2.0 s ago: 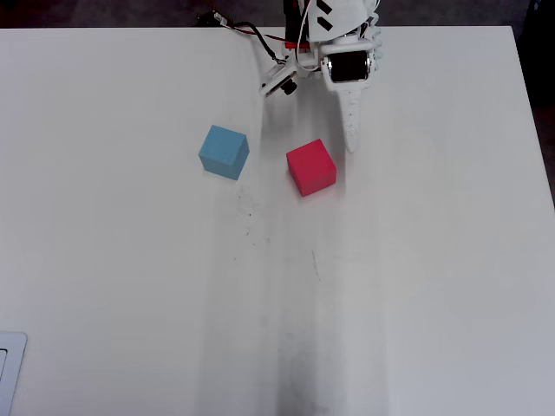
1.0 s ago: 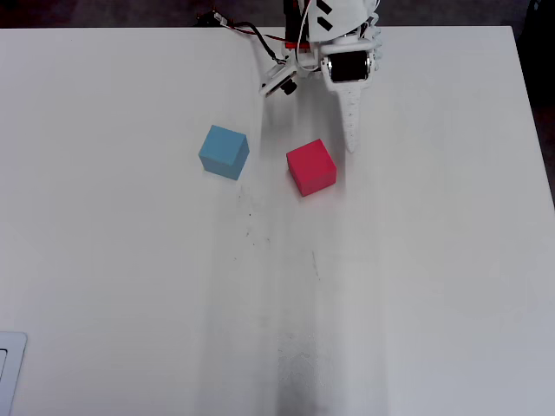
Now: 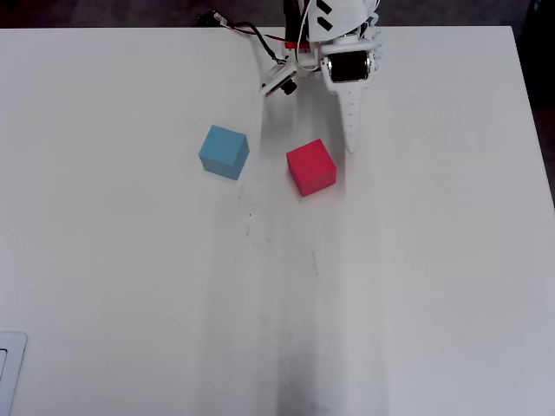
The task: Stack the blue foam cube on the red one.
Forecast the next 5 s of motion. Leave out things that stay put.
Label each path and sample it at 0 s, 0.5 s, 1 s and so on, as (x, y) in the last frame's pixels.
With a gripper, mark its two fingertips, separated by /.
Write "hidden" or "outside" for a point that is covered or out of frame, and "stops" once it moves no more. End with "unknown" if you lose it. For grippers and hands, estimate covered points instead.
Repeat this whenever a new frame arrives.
white robot gripper: (352, 152)/(350, 146) (328, 145)/(332, 133) (304, 138)/(314, 121) (253, 138)/(271, 116) (219, 136)/(237, 114) (211, 150)/(232, 122) (205, 158)/(232, 125) (205, 166)/(232, 130) (209, 169)/(232, 134) (212, 170)/(231, 136) (209, 168)/(226, 136)

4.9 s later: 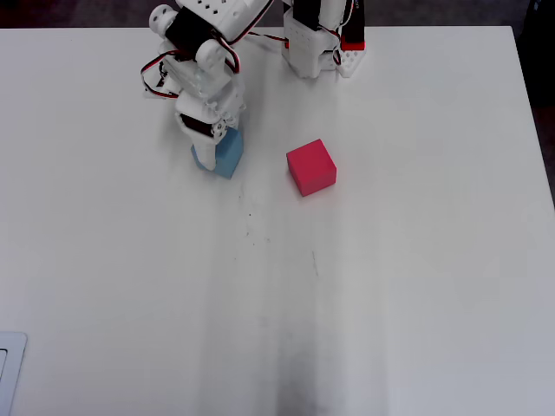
blue foam cube: (217, 151) (212, 147) (286, 152) (311, 143) (311, 147) (312, 150) (308, 149) (305, 150) stops
white robot gripper: (210, 169)/(227, 136) (206, 166)/(222, 134) (290, 173)/(294, 139) (317, 162)/(317, 133) (318, 166)/(317, 136) (318, 171)/(317, 139) (312, 170)/(313, 138) (308, 174)/(310, 140) (307, 186)/(310, 140) (313, 170)/(314, 126) (319, 136)/(318, 111)

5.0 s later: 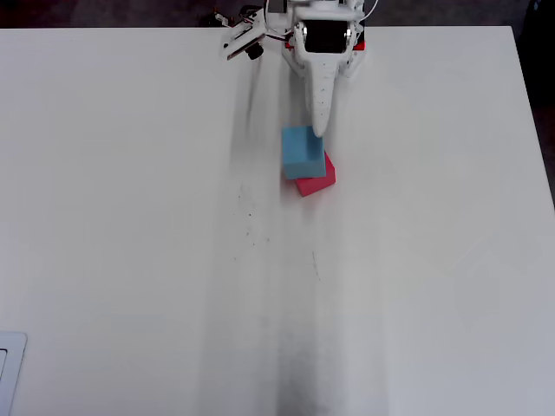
white robot gripper: (319, 136)/(318, 111) (330, 138)/(326, 122) (338, 145)/(331, 129) (339, 146)/(332, 130) (333, 148)/(328, 131) stops

